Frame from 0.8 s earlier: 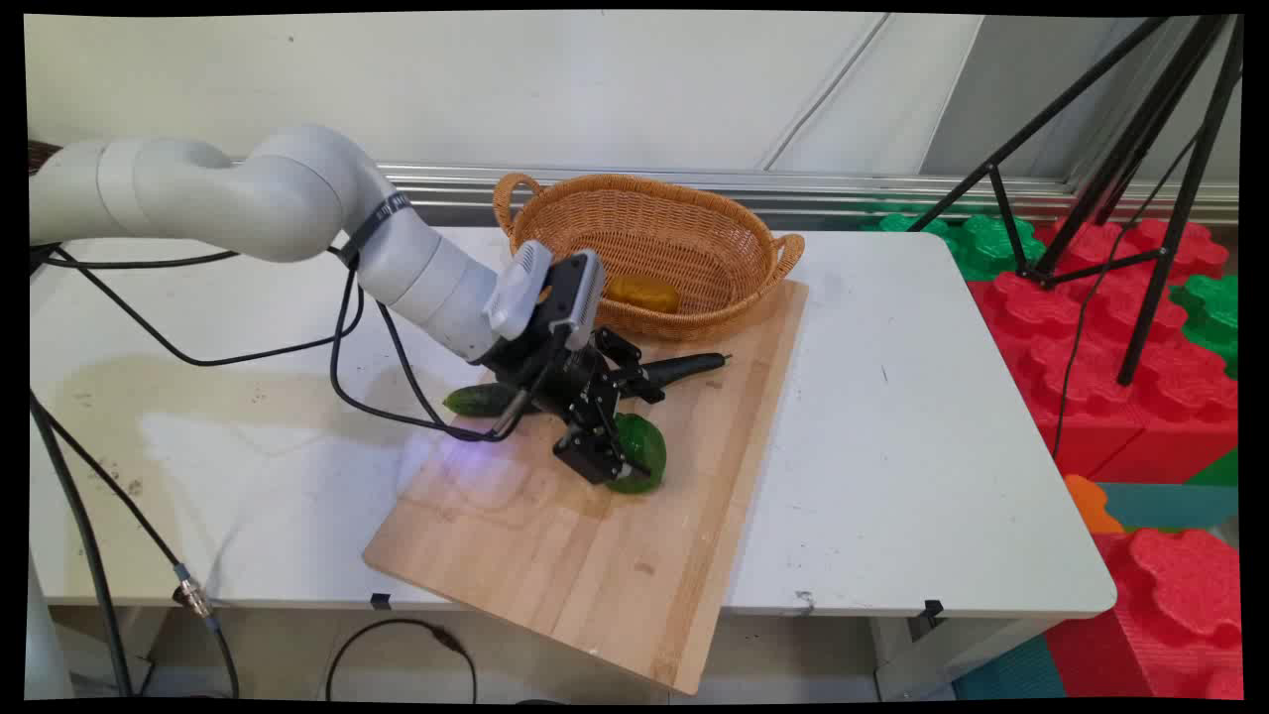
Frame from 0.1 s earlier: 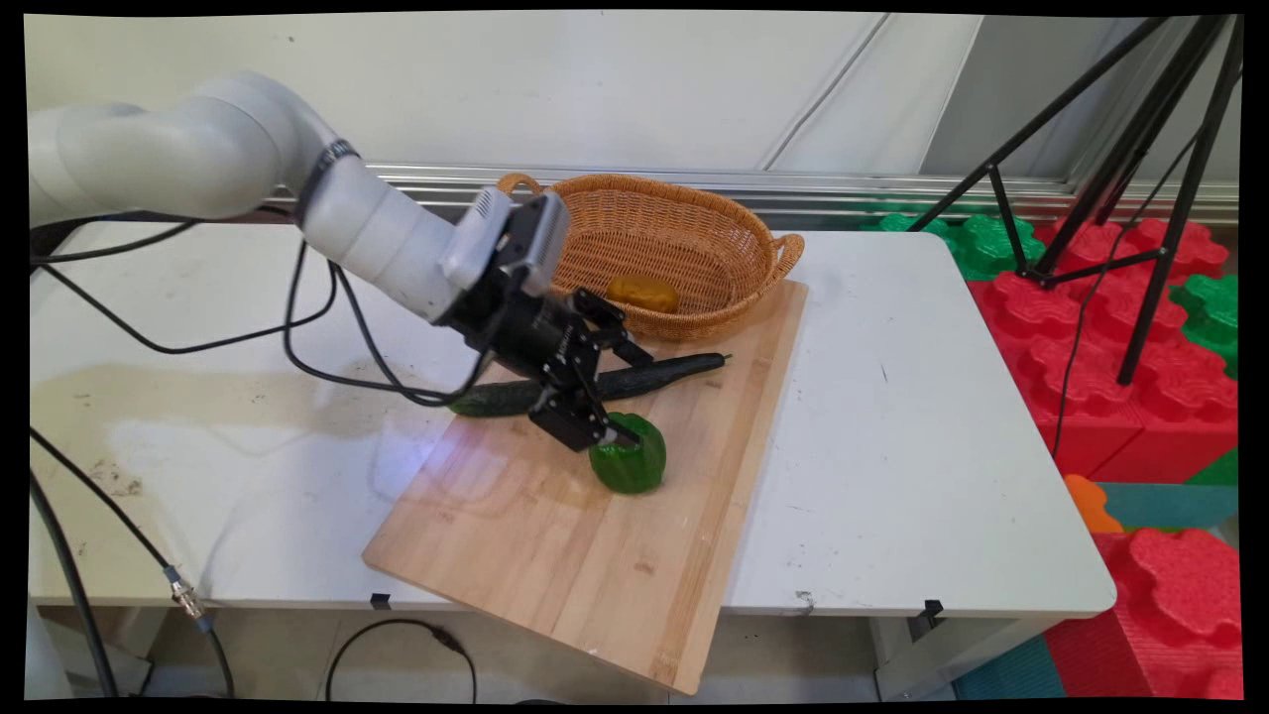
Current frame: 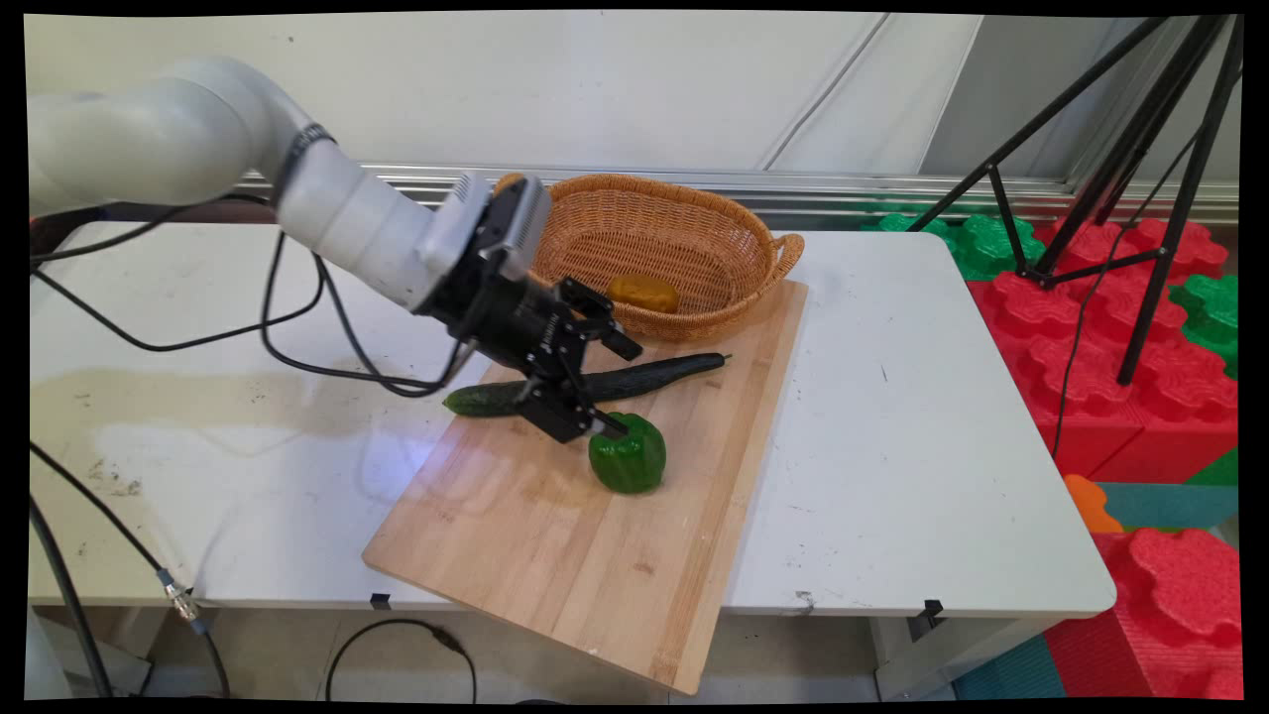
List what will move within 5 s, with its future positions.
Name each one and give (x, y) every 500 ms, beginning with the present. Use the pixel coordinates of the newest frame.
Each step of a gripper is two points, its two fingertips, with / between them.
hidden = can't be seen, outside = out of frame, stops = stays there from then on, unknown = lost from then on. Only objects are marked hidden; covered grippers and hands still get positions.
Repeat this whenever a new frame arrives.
black two-finger gripper: (625, 430)/(638, 353) (565, 398)/(581, 321) (502, 371)/(523, 294) (474, 340)/(495, 266) (497, 291)/(505, 224) (521, 247)/(519, 186) (575, 257)/(568, 204) (611, 272)/(601, 222) (632, 289)/(625, 241) (642, 298)/(635, 253) (650, 295)/(644, 261)

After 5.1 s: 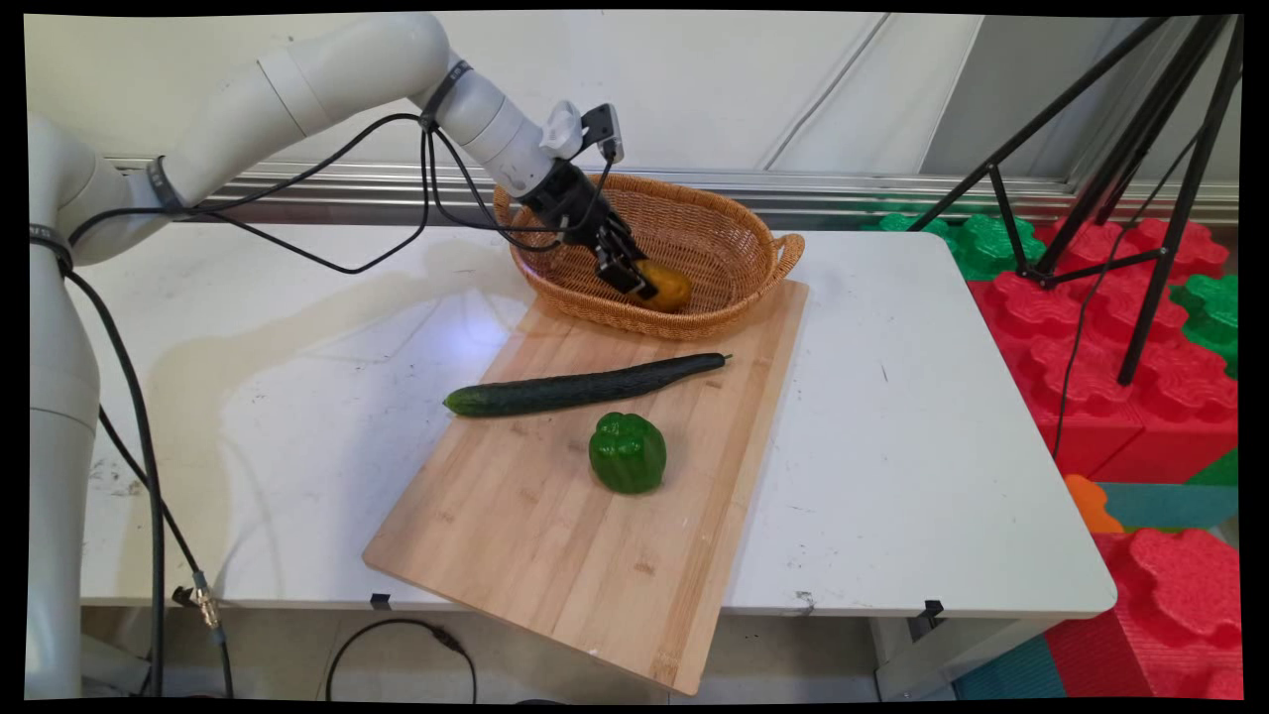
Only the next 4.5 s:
yellow-brown potato: (658, 286) (658, 278) (646, 260) (623, 242) (581, 241) (530, 267) (478, 319) (468, 385) (483, 431) (505, 449)
black two-finger gripper: (652, 294)/(646, 264) (652, 286)/(646, 255) (638, 269)/(633, 234) (614, 252)/(608, 215) (571, 252)/(567, 213) (519, 279)/(521, 238) (462, 331)/(472, 288) (450, 401)/(469, 354) (467, 447)/(481, 398) (492, 465)/(500, 415)

